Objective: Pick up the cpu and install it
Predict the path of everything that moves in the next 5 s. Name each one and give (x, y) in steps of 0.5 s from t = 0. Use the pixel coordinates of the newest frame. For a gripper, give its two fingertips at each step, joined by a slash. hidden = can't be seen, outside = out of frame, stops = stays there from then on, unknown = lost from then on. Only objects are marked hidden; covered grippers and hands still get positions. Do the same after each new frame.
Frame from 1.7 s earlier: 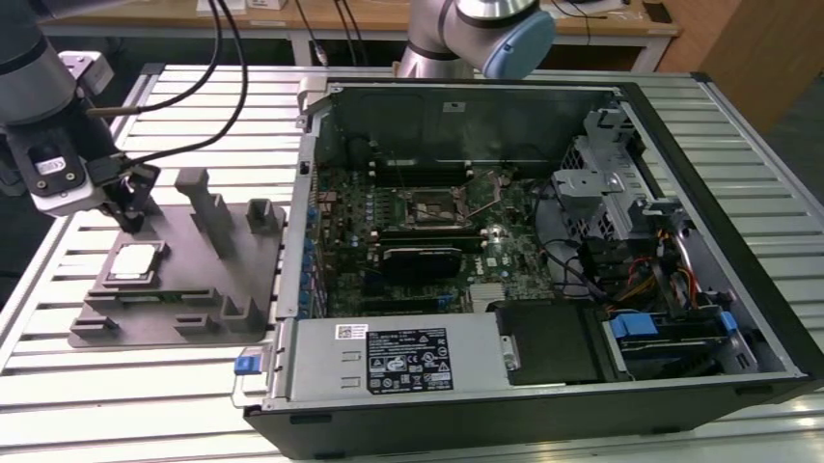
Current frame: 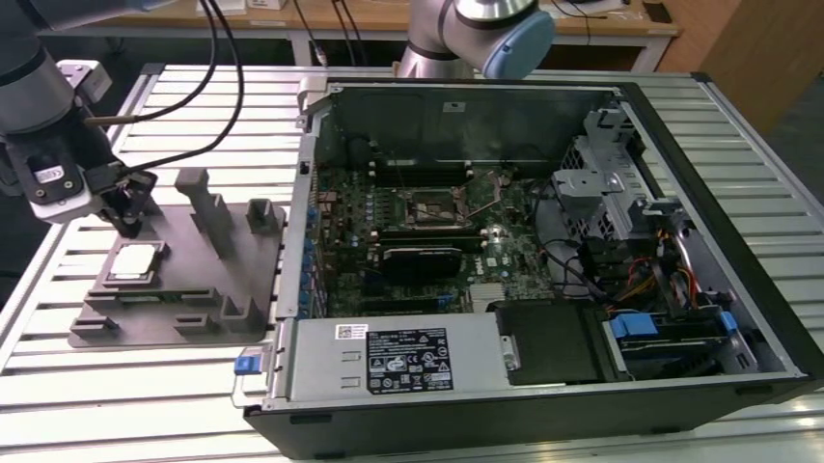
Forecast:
gripper: (139, 237)/(139, 236) (138, 239)/(138, 239) (138, 241)/(137, 241) (137, 243)/(137, 243) (137, 244)/(137, 244) (138, 246)/(138, 246) (139, 249)/(138, 249) (138, 251)/(138, 251) (138, 255)/(137, 255) (138, 259)/(137, 259) (138, 263)/(137, 263)

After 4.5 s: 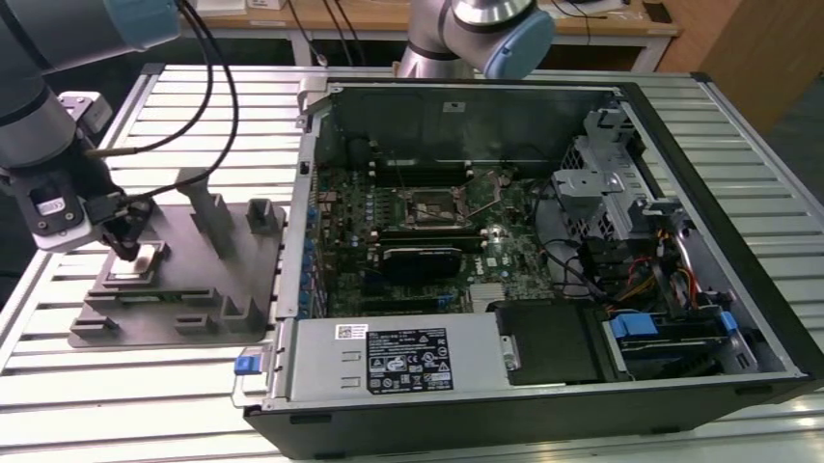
gripper: (138, 259)/(137, 259) (138, 263)/(137, 263) (138, 264)/(137, 264) (139, 264)/(136, 264) (148, 264)/(127, 264) (155, 263)/(118, 263) (160, 262)/(112, 261) stops

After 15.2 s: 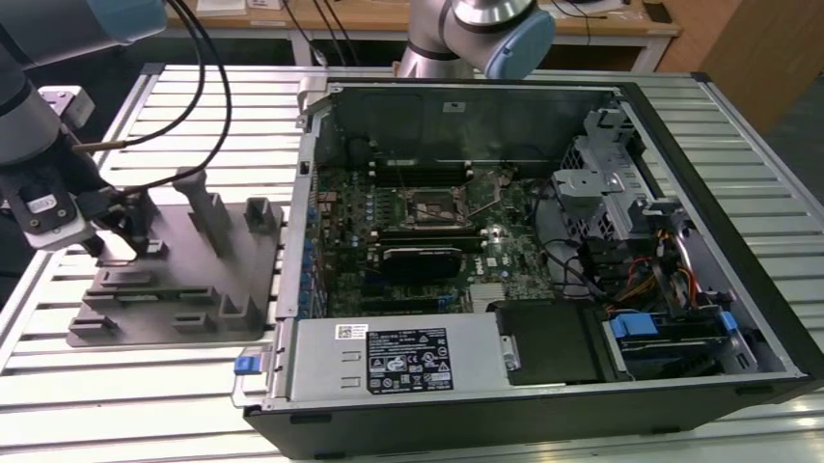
silver square CPU: (121, 248) (118, 244) (115, 241) (111, 237) (108, 233) (104, 229) (100, 225) (96, 220) (91, 215) (86, 210) (81, 204)
gripper: (146, 254)/(109, 255) (145, 251)/(107, 253) (142, 248)/(104, 249) (139, 244)/(101, 246) (136, 240)/(97, 242) (132, 236)/(93, 237) (129, 231)/(89, 233) (125, 227)/(85, 228) (122, 222)/(80, 223) (118, 217)/(76, 218) (113, 211)/(70, 212)

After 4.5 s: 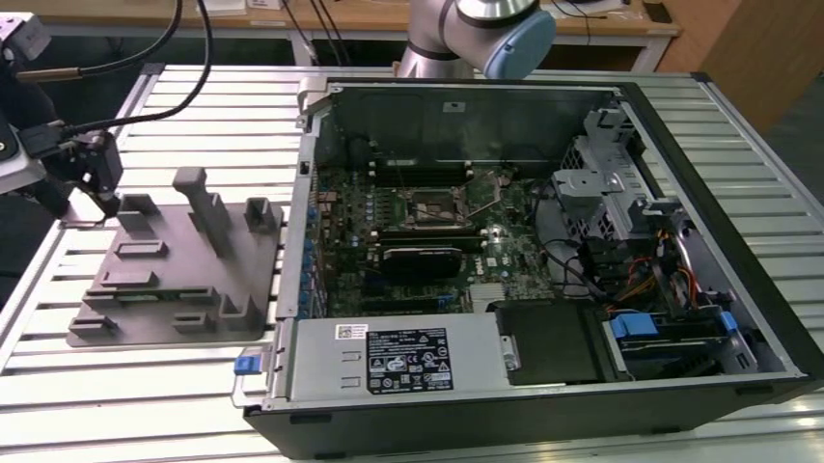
silver square CPU: (86, 210) (81, 204) (75, 198) (70, 192) (64, 185) (58, 179) (53, 174) (49, 169) (44, 163) (48, 163) (53, 162)
gripper: (118, 217)/(76, 218) (113, 211)/(70, 212) (109, 206)/(65, 207) (104, 199)/(60, 200) (99, 194)/(54, 195) (95, 188)/(49, 189) (90, 182)/(44, 183) (86, 176)/(39, 177) stops

